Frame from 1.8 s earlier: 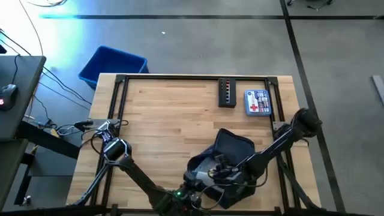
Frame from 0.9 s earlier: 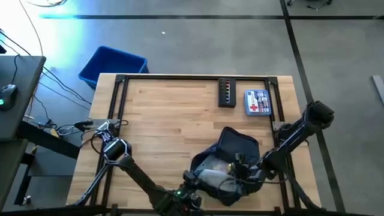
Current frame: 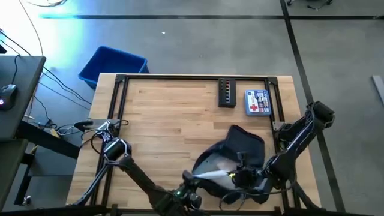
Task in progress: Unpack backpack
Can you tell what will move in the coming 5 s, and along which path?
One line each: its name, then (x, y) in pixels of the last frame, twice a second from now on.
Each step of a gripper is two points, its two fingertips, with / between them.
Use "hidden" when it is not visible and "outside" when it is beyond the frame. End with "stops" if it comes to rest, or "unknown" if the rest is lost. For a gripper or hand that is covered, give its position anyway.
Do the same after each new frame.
dark blue backpack: (230, 165) (223, 157) (223, 160) (223, 160) (223, 160) (223, 161) (225, 164) (226, 165) (226, 161) (224, 157) (222, 152)
translucent plastic bag: (220, 169) (216, 165) (217, 167) (216, 168) (215, 168) (218, 169) (221, 172) (221, 171) (219, 168) (217, 164) (215, 160)
left gripper: (200, 181)/(202, 183) (199, 182)/(200, 184) (199, 182)/(200, 184) (199, 182)/(200, 184) (199, 182)/(200, 184) (198, 182)/(200, 184) (200, 182)/(201, 184) (201, 182)/(202, 184) (200, 180)/(201, 182) (198, 177)/(200, 179) (197, 174)/(199, 176)
right gripper: (227, 174)/(227, 177) (223, 169)/(223, 172) (226, 167)/(227, 175) (218, 166)/(219, 173) (210, 164)/(211, 172) (213, 170)/(214, 176) (210, 170)/(212, 176) (208, 167)/(210, 172) (209, 164)/(211, 169) (208, 160)/(210, 165) (207, 156)/(209, 161)

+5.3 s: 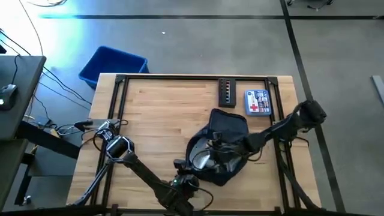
dark blue backpack: (218, 147) (218, 148) (222, 152) (223, 152) (225, 152) (226, 154) (219, 170) (216, 174) (214, 177) (219, 178) (213, 176)
translucent plastic bag: (211, 156) (209, 157) (216, 161) (217, 161) (217, 160) (217, 161) (216, 185) (217, 191) (218, 195) (220, 197) (226, 194)
left gripper: (193, 171)/(195, 173) (198, 172)/(200, 173) (192, 177)/(200, 184) (203, 156)/(207, 164) (214, 139)/(212, 147) (222, 135)/(219, 139) (211, 160)/(208, 162) (206, 167)/(204, 170) (201, 175)/(199, 177) (197, 180)/(194, 182) (197, 194)/(194, 197)
right gripper: (204, 151)/(206, 155) (212, 151)/(213, 157) (224, 154)/(225, 158) (226, 156)/(226, 160) (227, 157)/(227, 160) (226, 158)/(226, 161) (227, 159)/(228, 162) (230, 160)/(229, 164) (234, 164)/(233, 168) (246, 180)/(245, 188) (215, 149)/(212, 157)

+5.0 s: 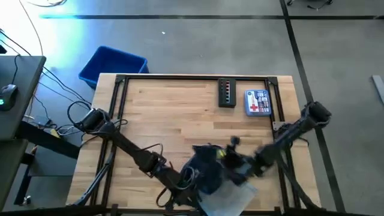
dark blue backpack: (213, 176) (209, 175) (209, 170) (208, 165) (208, 156) (204, 149) (202, 147) (205, 145) (209, 143) (212, 144) (222, 151)
translucent plastic bag: (226, 194) (227, 187) (222, 184) (216, 180) (210, 171) (206, 162) (202, 160) (203, 158) (208, 154) (210, 154) (217, 160)
left gripper: (197, 194)/(194, 197) (200, 189)/(197, 191) (203, 173)/(200, 175) (206, 156)/(204, 159) (206, 139)/(204, 143) (202, 155)/(196, 162) (205, 176)/(197, 186) (211, 175)/(205, 182) (214, 168)/(212, 172) (217, 164)/(214, 168) (220, 165)/(218, 168)
right gripper: (215, 149)/(212, 157) (210, 136)/(210, 144) (216, 148)/(215, 155) (221, 160)/(220, 166) (220, 169)/(219, 173) (212, 169)/(212, 173) (210, 167)/(210, 171) (210, 167)/(210, 171) (211, 167)/(211, 171) (212, 170)/(212, 174) (218, 178)/(217, 181)

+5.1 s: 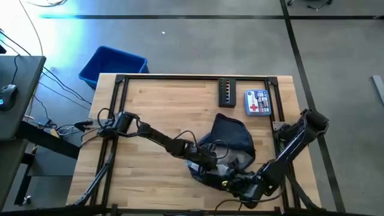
dark blue backpack: (224, 152) (217, 157) (221, 157) (220, 156) (220, 156) (220, 156) (221, 157) (220, 158) (223, 163) (223, 167) (222, 167)
translucent plastic bag: (219, 161) (214, 166) (216, 166) (215, 166) (216, 166) (217, 167) (217, 167) (218, 167) (224, 175) (223, 180) (223, 179)
left gripper: (221, 165)/(218, 168) (215, 168)/(213, 171) (205, 167)/(199, 175) (198, 168)/(192, 179) (196, 168)/(193, 175) (197, 169)/(195, 172) (197, 170)/(195, 173) (197, 173)/(195, 176) (199, 171)/(197, 174) stops
right gripper: (219, 179)/(218, 183) (217, 173)/(217, 177) (218, 173)/(218, 177) (218, 174)/(218, 177) (218, 174)/(218, 178) (214, 177)/(215, 184) (206, 180)/(208, 190) (199, 172)/(200, 180) (197, 170)/(197, 175) (198, 174)/(198, 179) (197, 173)/(197, 179)

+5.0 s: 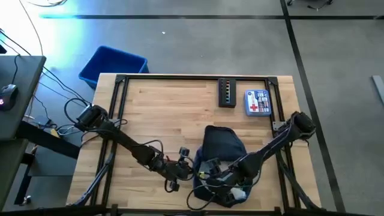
dark blue backpack: (222, 167) (221, 167) (220, 166) (220, 165) (220, 162) (221, 160) (222, 158) (223, 158) (221, 159) stops
translucent plastic bag: (223, 179) (220, 176) (218, 173) (214, 171) (211, 169) (212, 168) (216, 166) (216, 166) (212, 167) (208, 166) (207, 166)
left gripper: (199, 170)/(197, 173) (198, 164)/(197, 167) (198, 159)/(197, 162) (191, 154)/(191, 160) (181, 149)/(182, 160) (188, 151)/(188, 163) (207, 157)/(203, 167) (207, 158)/(203, 166) (204, 159)/(200, 167) (190, 170)/(186, 181) (193, 169)/(192, 183)
right gripper: (197, 173)/(197, 179) (201, 172)/(202, 177) (205, 171)/(206, 176) (206, 168)/(207, 172) (204, 163)/(204, 168) (204, 160)/(204, 165) (204, 158)/(205, 163) (209, 158)/(210, 163) (204, 165)/(204, 169) stops

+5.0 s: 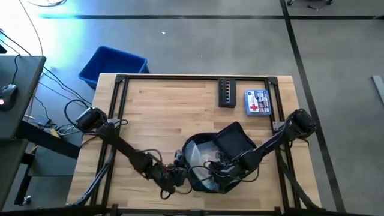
translucent plastic bag: (207, 166) (208, 166) (211, 165) (212, 167) (213, 169) (214, 169) (213, 168) (213, 169) (212, 171) stops
left gripper: (193, 169)/(192, 183) (196, 171)/(194, 179) (193, 173)/(193, 176) (191, 172)/(192, 175) (190, 171)/(191, 174) (188, 171)/(190, 174) (189, 171)/(190, 174) (189, 172)/(190, 175) (188, 174)/(190, 177) (191, 176)/(192, 179) (191, 176)/(192, 179)
right gripper: (202, 165)/(203, 169) (202, 165)/(203, 169) (203, 164)/(203, 169) (197, 157)/(198, 162) (192, 150)/(192, 156) (188, 150)/(190, 157) (196, 154)/(196, 160) (197, 155)/(197, 161) (193, 155)/(193, 161) (187, 149)/(187, 156) (185, 143)/(185, 152)

